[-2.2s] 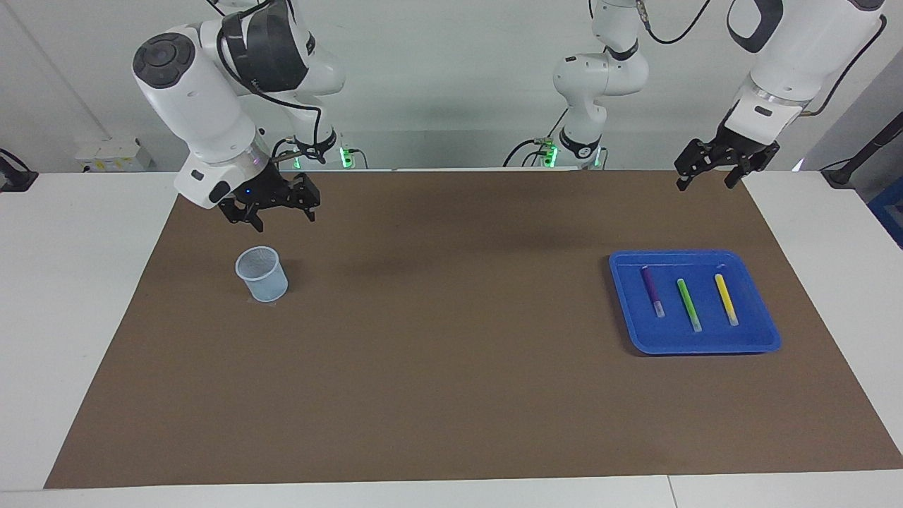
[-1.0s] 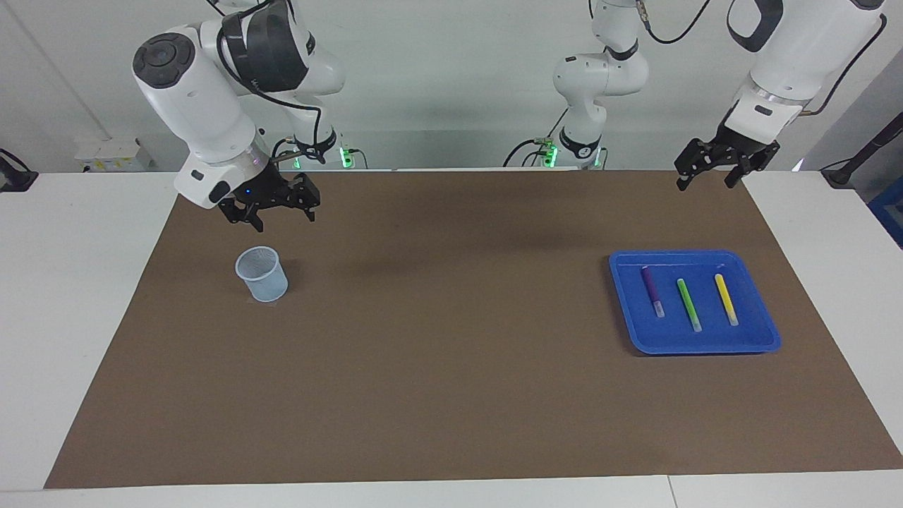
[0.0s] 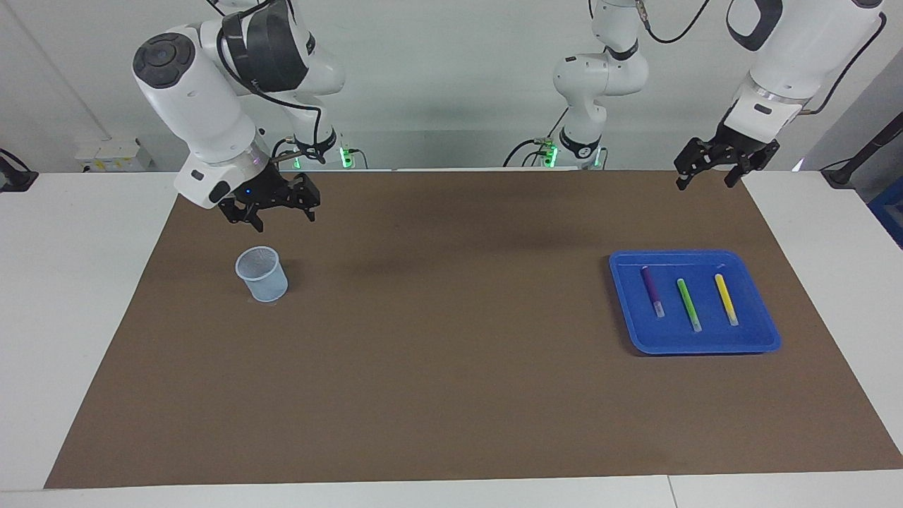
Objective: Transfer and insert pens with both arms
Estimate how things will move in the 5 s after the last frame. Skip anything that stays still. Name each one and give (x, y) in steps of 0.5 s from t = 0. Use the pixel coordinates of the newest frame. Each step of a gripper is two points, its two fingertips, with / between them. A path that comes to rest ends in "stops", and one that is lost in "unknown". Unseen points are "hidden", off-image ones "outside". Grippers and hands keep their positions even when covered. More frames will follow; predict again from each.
robot's left gripper: (685, 185)/(730, 182) (686, 185)/(730, 182) (684, 190)/(728, 187) (675, 204)/(717, 201) (666, 220)/(707, 217) (662, 241)/(702, 239) (657, 267)/(696, 266) (653, 290)/(691, 289) (649, 302)/(682, 301) (644, 305)/(671, 304) (650, 306)/(666, 306)
robot's right gripper: (263, 228)/(311, 218) (263, 228)/(311, 218) (263, 228)/(311, 218) (263, 228)/(311, 218) (259, 228)/(307, 219) (256, 228)/(303, 219) (253, 228)/(301, 220) (265, 237)/(313, 227) (302, 246)/(346, 236) (364, 241)/(406, 231) (402, 237)/(442, 227)

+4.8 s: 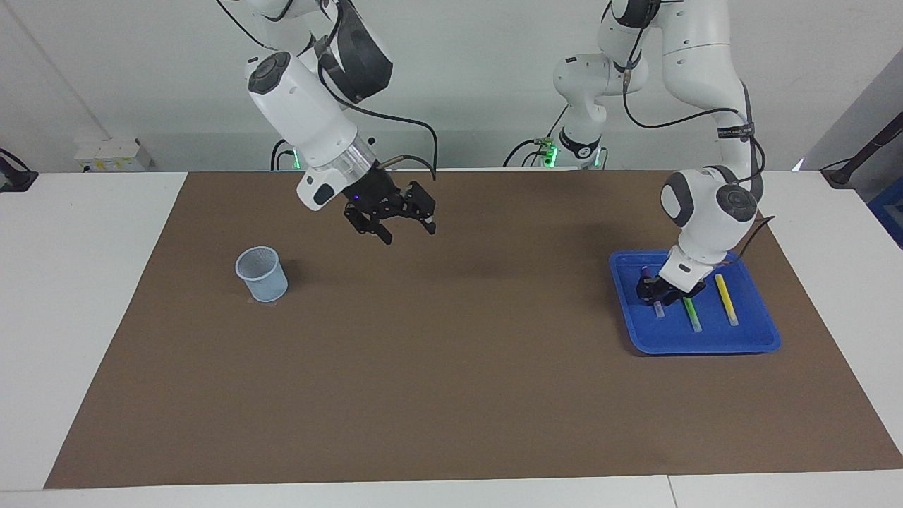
purple pen: (652, 291) (652, 291) (654, 292) (654, 292) (647, 278) (619, 253) (587, 237) (565, 226) (548, 219) (536, 214) (534, 214)
robot's left gripper: (649, 306)/(667, 305) (651, 306)/(666, 306) (655, 306)/(662, 306) (658, 309)/(664, 308) (658, 294)/(663, 292) (631, 265)/(633, 261) (589, 251)/(589, 245) (569, 237)/(568, 231) (558, 232)/(558, 225) (542, 227)/(542, 220) (542, 227)/(542, 220)
robot's right gripper: (389, 242)/(430, 232) (427, 230)/(468, 219) (436, 240)/(476, 230) (434, 242)/(474, 232) (432, 244)/(471, 236) (448, 242)/(485, 233) (487, 223)/(524, 212) (510, 208)/(548, 193) (515, 207)/(552, 191) (522, 219)/(550, 208) (522, 224)/(550, 212)

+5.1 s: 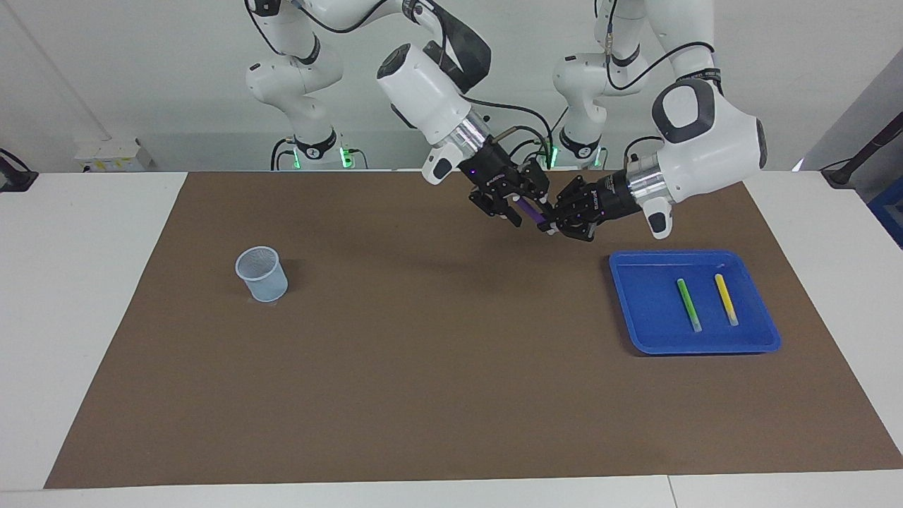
purple pen: (533, 214) (533, 214) (533, 214) (515, 221) (477, 233) (342, 239) (261, 256) (259, 269) (263, 277) stops
robot's left gripper: (542, 227)/(542, 220) (542, 227)/(542, 220) (542, 227)/(542, 220) (545, 236)/(544, 209) (547, 236)/(547, 210) (563, 237)/(576, 227) (631, 242)/(652, 241) (688, 254)/(712, 256) (694, 284)/(718, 286) (691, 304)/(712, 305) (689, 313)/(708, 314)
robot's right gripper: (522, 223)/(550, 212) (526, 223)/(545, 216) (532, 222)/(539, 219) (529, 223)/(536, 220) (467, 246)/(475, 243) (332, 249)/(341, 245) (258, 259)/(266, 255) (255, 261)/(263, 257) (234, 254)/(272, 237) (224, 189)/(275, 174) (243, 192)/(295, 180)

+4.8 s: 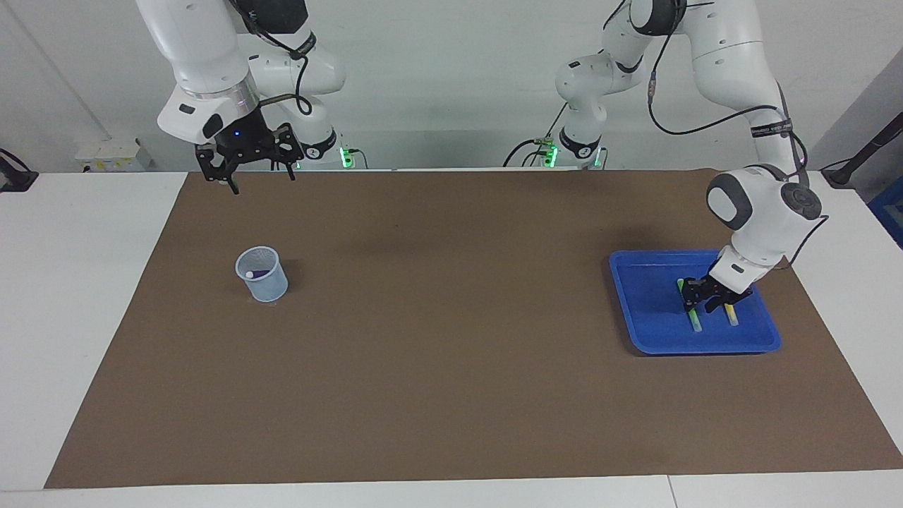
green pen: (689, 305) (689, 305) (692, 300) (664, 280) (635, 260) (593, 234) (554, 220) (513, 217) stops
robot's left gripper: (690, 310)/(709, 311) (694, 317)/(702, 317) (694, 312)/(700, 312) (679, 297)/(685, 295) (631, 269)/(632, 264) (599, 245)/(597, 238) (554, 229)/(553, 222) (514, 228)/(513, 221) stops
robot's right gripper: (238, 189)/(290, 177) (241, 199)/(293, 188) (223, 198)/(275, 189) (211, 202)/(264, 194) (229, 202)/(282, 193) (271, 202)/(320, 185) (352, 179)/(395, 164) (453, 173)/(497, 155) (467, 213)/(500, 201) (481, 209)/(505, 200) (484, 212)/(503, 204)

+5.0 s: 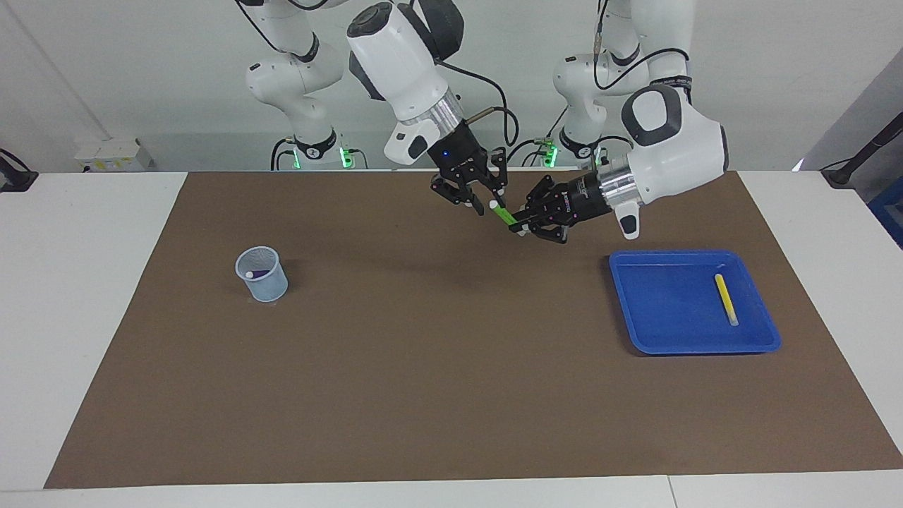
green pen: (508, 219) (506, 220) (493, 225) (400, 236) (300, 241) (262, 256) (265, 266) (265, 279) stops
robot's left gripper: (513, 228)/(512, 221) (511, 229)/(510, 222) (509, 231)/(507, 221) (525, 244)/(516, 204) (562, 254)/(560, 226) (630, 248)/(646, 234) (694, 241)/(728, 240) (704, 260)/(743, 264) (709, 290)/(747, 294) (713, 304)/(745, 307) (722, 308)/(738, 310)
robot's right gripper: (484, 212)/(503, 204) (492, 209)/(500, 206) (484, 213)/(493, 210) (400, 238)/(408, 235) (290, 242)/(298, 239) (256, 253)/(264, 249) (252, 256)/(270, 247) (293, 234)/(335, 213) (383, 217)/(426, 201) (410, 212)/(453, 197) (411, 211)/(453, 197)

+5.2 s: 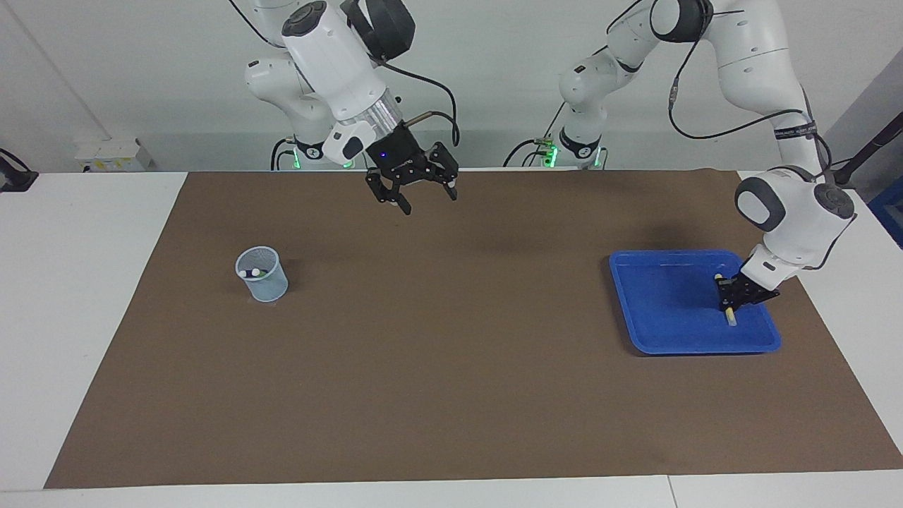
yellow pen: (725, 299) (719, 298) (685, 290) (629, 261) (574, 227) (550, 217) (535, 212) (532, 213) (532, 214) stops
robot's left gripper: (727, 309)/(733, 310) (722, 309)/(729, 309) (689, 304)/(695, 303) (622, 268)/(624, 264) (577, 238)/(576, 231) (544, 223)/(544, 215) (537, 224)/(535, 216) (535, 222)/(534, 215) (536, 224)/(534, 216) (535, 225)/(533, 217) (538, 235)/(532, 200)
robot's right gripper: (411, 211)/(453, 198) (414, 209)/(456, 196) (432, 201)/(474, 189) (464, 192)/(505, 176) (485, 186)/(524, 166) (496, 192)/(537, 171) (500, 207)/(537, 188) (506, 209)/(539, 193) (511, 211)/(533, 200) (519, 209)/(527, 205) (515, 214)/(523, 210)

